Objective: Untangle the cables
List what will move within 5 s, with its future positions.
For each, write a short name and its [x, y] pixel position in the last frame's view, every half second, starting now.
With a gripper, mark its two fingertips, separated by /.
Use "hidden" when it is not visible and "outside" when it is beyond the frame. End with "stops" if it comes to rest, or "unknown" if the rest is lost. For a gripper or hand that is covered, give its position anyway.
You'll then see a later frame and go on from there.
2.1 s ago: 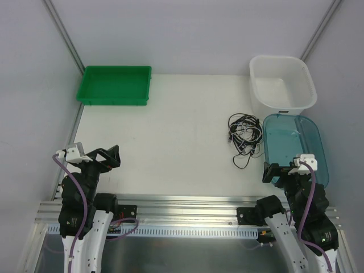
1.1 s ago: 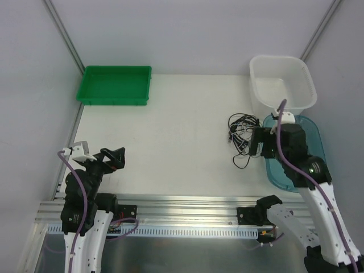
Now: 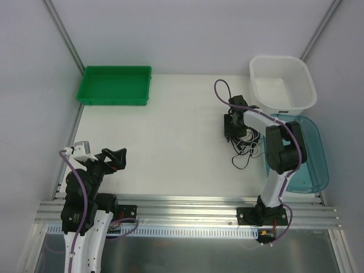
thick black cable: [244, 136] [202, 151] [183, 163] [183, 163] [184, 163] [184, 166] [178, 169] [176, 169] [177, 169] [174, 167] [165, 163]
thin white cable: [248, 142] [210, 153] [189, 164] [185, 163] [186, 163] [184, 167] [177, 170] [175, 170] [175, 172] [178, 165] [201, 144]
thin white cable: [246, 139] [206, 152] [184, 164] [181, 163] [183, 164] [181, 167] [173, 171] [172, 171] [173, 173] [170, 169] [161, 163]
thin white cable: [245, 139] [204, 153] [183, 165] [181, 165] [182, 166] [181, 169] [173, 173] [172, 173] [173, 175] [170, 171] [160, 165]
thin brown wire: [246, 139] [206, 153] [185, 164] [183, 163] [184, 163] [184, 166] [177, 169] [175, 170] [176, 171] [173, 167] [165, 160]
robot's left gripper: [106, 152]/[124, 148] [106, 152]/[125, 148] [111, 153]/[129, 148] [143, 159]/[160, 157] [162, 156]/[178, 158] [167, 165]/[168, 165] [158, 170]/[159, 170] [158, 170]/[160, 170] [160, 171]/[161, 171] [156, 171]/[158, 170] [146, 166]/[148, 166]
robot's right gripper: [227, 137]/[236, 137] [195, 156]/[198, 154] [181, 184]/[187, 170] [198, 168]/[211, 156] [205, 170]/[220, 162] [199, 168]/[214, 162] [194, 171]/[203, 167] [179, 163]/[188, 160] [172, 165]/[179, 164] [181, 159]/[181, 159] [233, 125]/[233, 125]

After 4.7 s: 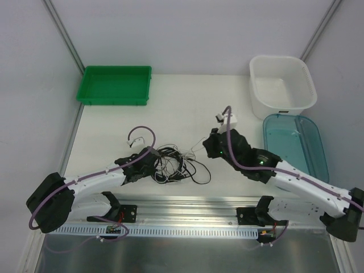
thick black cable: [172, 165] [159, 160] [151, 158] [152, 157] [151, 157] [151, 157] [151, 157] [151, 157] [151, 157] [152, 158] [162, 164]
thin white cable: [180, 159] [220, 130] [250, 141] [235, 147] [269, 131] [275, 142] [280, 154] stops
thin white cable: [168, 165] [154, 160] [147, 156] [149, 155] [148, 154] [148, 154] [148, 154] [148, 154] [148, 154] [150, 155] [162, 163]
thin white cable: [167, 168] [153, 163] [146, 159] [148, 159] [147, 158] [147, 158] [147, 158] [147, 158] [147, 158] [149, 159] [161, 166]
thin brown wire: [171, 163] [159, 157] [152, 153] [153, 152] [152, 152] [152, 152] [152, 152] [152, 152] [152, 152] [154, 153] [164, 160]
robot's left gripper: [151, 168]/[153, 167] [137, 165]/[138, 165] [127, 162]/[129, 161] [131, 155]/[151, 149] [125, 149]/[145, 145] [115, 151]/[136, 148] [115, 152]/[136, 149] [115, 152]/[136, 149] [119, 156]/[140, 151] [127, 166]/[145, 159] [145, 154]/[164, 156]
robot's right gripper: [204, 142]/[204, 142] [248, 125]/[248, 125] [250, 132]/[250, 132] [236, 137]/[236, 137] [270, 100]/[270, 100] [301, 121]/[301, 121] [282, 129]/[299, 143] [212, 130]/[229, 128] [173, 149]/[186, 146] [172, 153]/[173, 153] [189, 156]/[189, 156]

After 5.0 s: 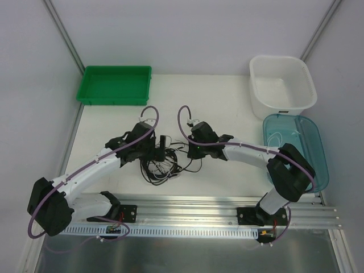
thick black cable: [163, 164] [165, 167] [168, 170] [172, 169] [172, 169] [172, 169] [172, 169] [172, 169] [173, 169] [178, 168] [181, 165]
thin white cable: [163, 163] [166, 166] [168, 169] [170, 162] [170, 164] [170, 162] [169, 160] [170, 150] [173, 134] [190, 106] [215, 98]
thin white cable: [162, 167] [165, 169] [167, 172] [172, 170] [172, 170] [172, 170] [172, 170] [172, 169] [173, 168] [178, 167] [182, 165]
thin brown wire: [165, 160] [168, 163] [170, 166] [171, 163] [171, 163] [170, 161] [169, 160] [170, 161] [172, 161] [179, 163] [183, 162]
robot's left gripper: [146, 154]/[164, 156] [159, 148]/[175, 153] [173, 152]/[175, 153] [160, 143]/[160, 143] [159, 149]/[159, 149] [161, 137]/[162, 137] [162, 139]/[162, 139] [155, 143]/[164, 139] [147, 155]/[164, 150] [147, 165]/[164, 161] [152, 164]/[168, 160]
robot's right gripper: [189, 156]/[189, 156] [194, 159]/[194, 159] [192, 159]/[192, 159] [200, 159]/[200, 159] [194, 160]/[201, 157] [176, 156]/[181, 150] [161, 157]/[165, 152] [164, 155]/[164, 155] [172, 121]/[172, 121] [200, 86]/[200, 86] [232, 70]/[232, 70]

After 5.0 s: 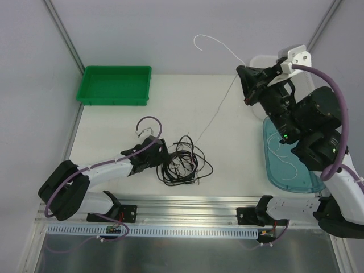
thick black cable: [181, 165] [176, 162] [165, 162] stops
thin white cable: [217, 97] [242, 109] [237, 151] [234, 165] [233, 168] [232, 168] [230, 134] [223, 140] [220, 161] [219, 170] [218, 171]
thin white cable: [183, 164] [176, 162] [164, 162] stops
thin brown wire: [183, 162] [179, 160] [169, 158] stops
robot's left gripper: [154, 163]/[169, 159] [154, 159]/[157, 158] [138, 162]/[140, 161] [138, 161]/[140, 161] [139, 163]/[141, 163] [138, 165]/[140, 165] [137, 168]/[138, 167] [135, 163]/[146, 160] [130, 147]/[151, 143] [117, 143]/[139, 141] [113, 143]/[135, 142]
robot's right gripper: [240, 66]/[240, 66] [267, 81]/[267, 81] [249, 154]/[253, 154] [200, 142]/[211, 136] [177, 145]/[183, 137] [177, 143]/[177, 143] [223, 97]/[223, 97] [230, 128]/[230, 128] [224, 153]/[224, 153] [211, 159]/[217, 160] [209, 157]/[215, 158]

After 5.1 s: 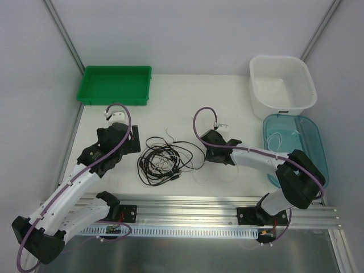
thin white cable: [218, 171] [218, 171] [222, 168] [259, 152] [279, 152] [283, 157] [286, 154] stops
thin brown wire: [168, 158] [168, 158] [168, 158] [168, 158] [168, 158] [168, 158] [168, 158] [168, 158] [168, 158] [174, 154] [191, 143]
robot's left gripper: [113, 143]/[135, 142] [113, 144]/[135, 143] [112, 144]/[135, 143] [112, 144]/[134, 143] [112, 144]/[134, 143] [112, 145]/[135, 144] [119, 147]/[141, 147] [138, 163]/[158, 163] [143, 171]/[162, 169] [144, 170]/[155, 168] [146, 167]/[151, 166]
robot's right gripper: [210, 156]/[215, 157] [209, 157]/[211, 157] [217, 152]/[217, 152] [261, 114]/[261, 114] [298, 139]/[298, 139] [285, 134]/[298, 152] [222, 132]/[239, 135] [186, 164]/[197, 160] [187, 171]/[193, 167] [198, 158]/[198, 158] [242, 125]/[242, 125]

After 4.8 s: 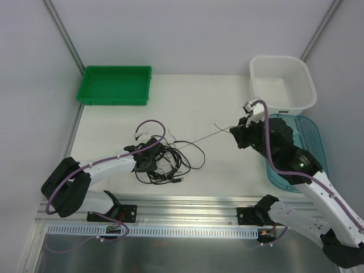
thick black cable: [164, 163] [163, 163] [164, 163] [164, 164] [164, 165] [165, 165] [167, 165] [174, 164] [185, 165] stops
thin white cable: [163, 162] [162, 162] [161, 162] [162, 164] [162, 165] [170, 155] [184, 137] [215, 114] [213, 112] [229, 101] [243, 93]
thin brown wire: [187, 144] [199, 140] [191, 148] [186, 153] [185, 153] [187, 153] [190, 152] [193, 159] [194, 174] stops
robot's left gripper: [146, 168]/[151, 167] [143, 168]/[149, 167] [145, 161]/[147, 161] [147, 163]/[149, 163] [148, 163]/[150, 163] [144, 168]/[151, 166] [140, 167]/[155, 163] [140, 169]/[156, 165] [140, 172]/[156, 168] [142, 171]/[161, 167] [143, 172]/[162, 168]
robot's right gripper: [231, 129]/[231, 129] [258, 118]/[258, 118] [227, 143]/[230, 142] [187, 160]/[198, 154] [169, 175]/[173, 173] [179, 148]/[179, 148] [207, 112]/[207, 112] [247, 78]/[247, 78] [228, 93]/[228, 93] [203, 114]/[203, 114] [274, 76]/[274, 76]

